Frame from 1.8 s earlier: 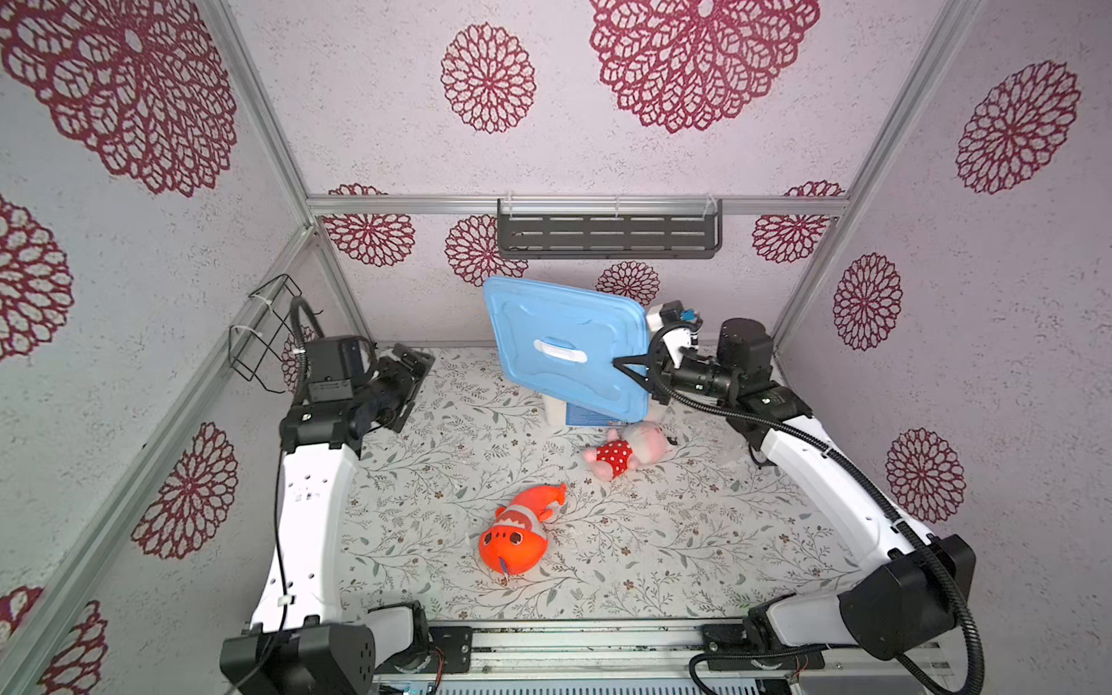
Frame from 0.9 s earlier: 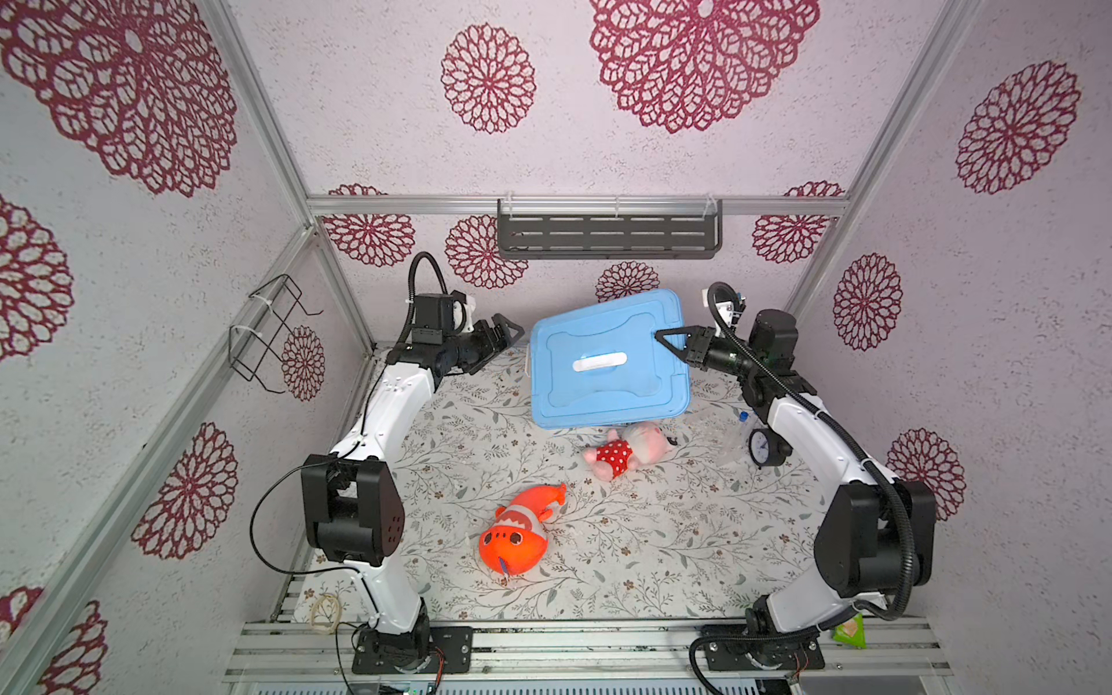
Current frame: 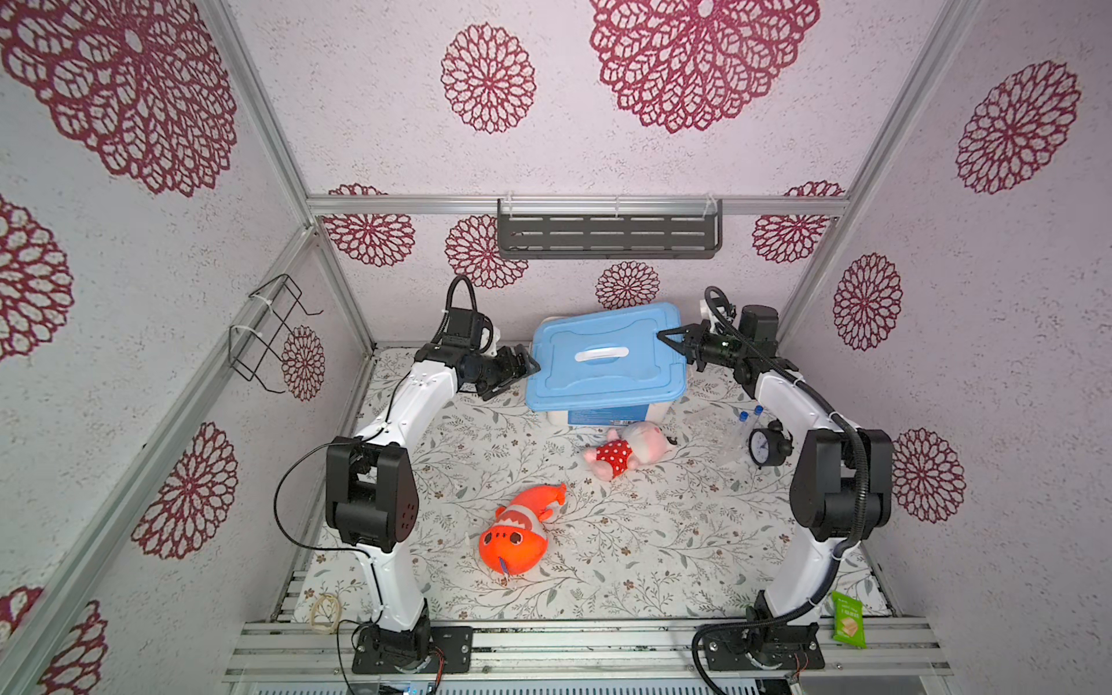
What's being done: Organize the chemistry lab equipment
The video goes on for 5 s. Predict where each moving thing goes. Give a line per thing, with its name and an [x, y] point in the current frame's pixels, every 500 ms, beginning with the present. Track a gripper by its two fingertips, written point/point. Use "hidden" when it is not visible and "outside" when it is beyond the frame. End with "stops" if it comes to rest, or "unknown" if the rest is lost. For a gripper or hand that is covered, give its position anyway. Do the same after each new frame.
robot's left gripper: [510, 386]/[539, 368] [516, 399]/[541, 385] [528, 387]/[549, 376] [530, 378]/[553, 366] [537, 390]/[555, 380] [544, 382]/[555, 376] stops
robot's right gripper: [660, 334]/[661, 337] [662, 342]/[666, 349] [669, 345]/[676, 354] [671, 340]/[676, 348] [671, 337]/[677, 345] [673, 337]/[679, 345] [675, 333]/[681, 341] [677, 333]/[686, 343] [676, 336]/[688, 344] [680, 338]/[693, 346] [676, 350]/[689, 358]

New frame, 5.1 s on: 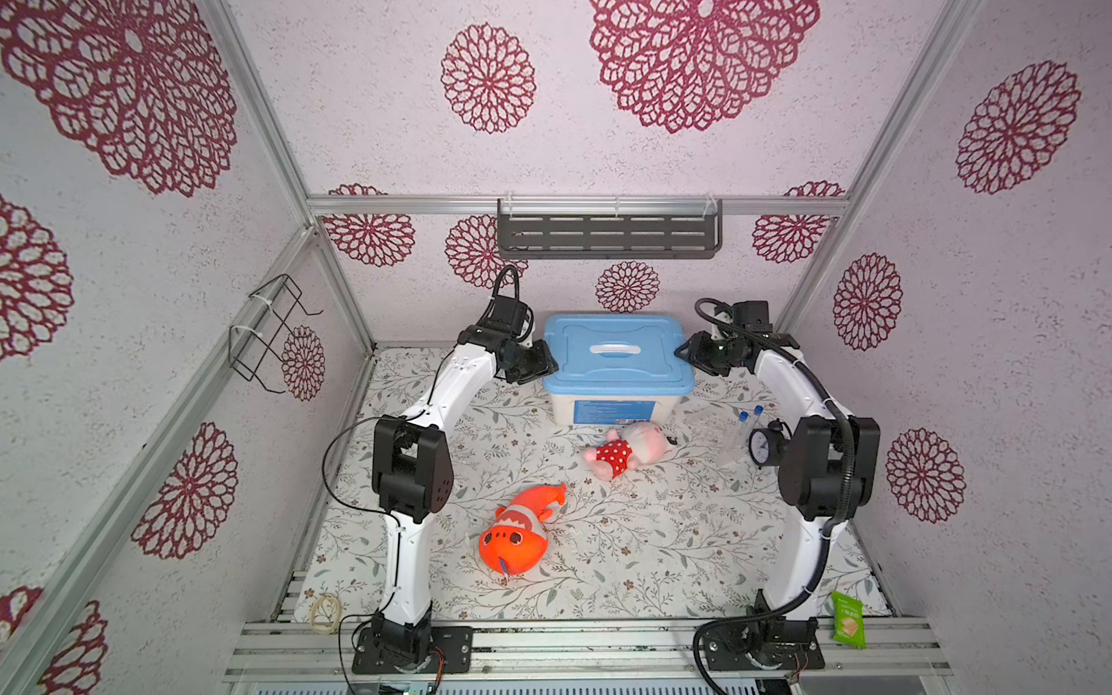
blue bin lid: [617, 354] [599, 356] [587, 359] [584, 360] [584, 360] [583, 360] [581, 362] stops
white storage bin: [613, 377] [599, 380] [587, 383] [584, 384] [584, 384] [583, 384] stops
robot's left gripper: [543, 374]/[558, 369] [525, 382]/[540, 375] [499, 388]/[519, 377] [489, 384]/[520, 361] [503, 382]/[526, 360] [508, 374]/[525, 358] [505, 368]/[523, 356] [503, 370]/[520, 363] [502, 370]/[518, 365] [502, 368]/[517, 362] [475, 357]/[504, 342]
robot's right gripper: [677, 352]/[689, 359] [661, 353]/[672, 358] [645, 352]/[659, 357] [651, 347]/[682, 357] [646, 345]/[666, 360] [643, 352]/[654, 365] [644, 351]/[656, 360] [634, 355]/[649, 359] [630, 360]/[648, 360] [627, 360]/[648, 360] [617, 350]/[654, 350]

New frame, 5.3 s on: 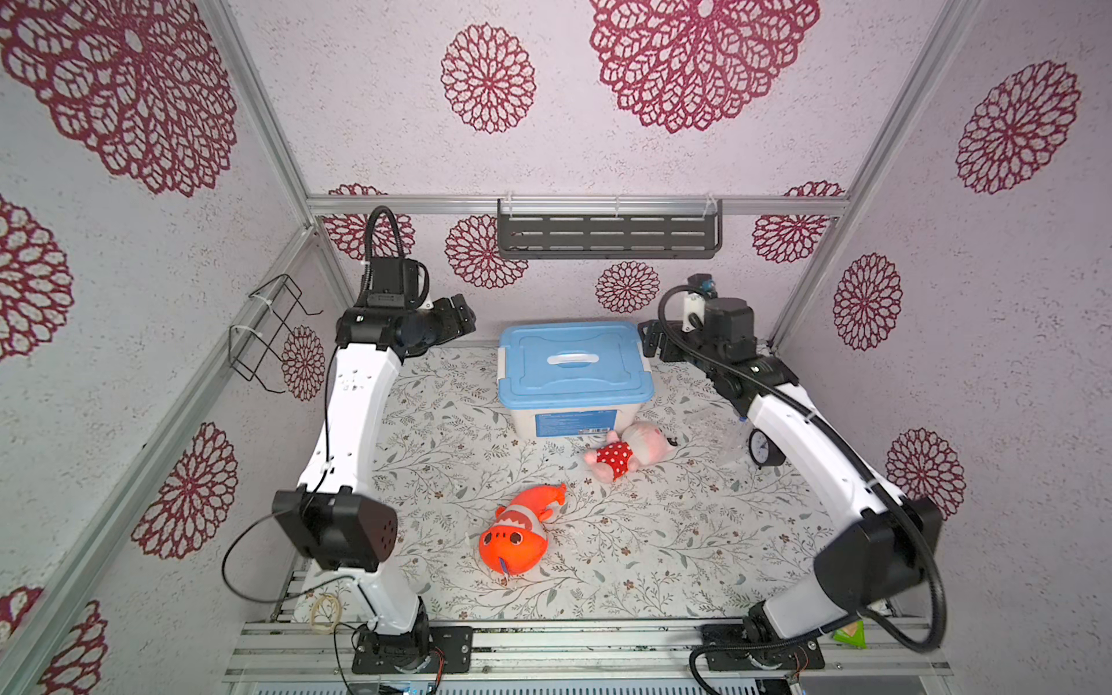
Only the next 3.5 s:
robot's left gripper: [437, 334]/[475, 317] [390, 415]/[437, 401] [383, 445]/[428, 432] [394, 438]/[438, 430] [380, 439]/[423, 428] stops
robot's right gripper: [641, 327]/[683, 327] [693, 412]/[742, 406] [719, 467]/[769, 470] [724, 459]/[770, 465] [719, 448]/[764, 452] [713, 436]/[757, 440] stops

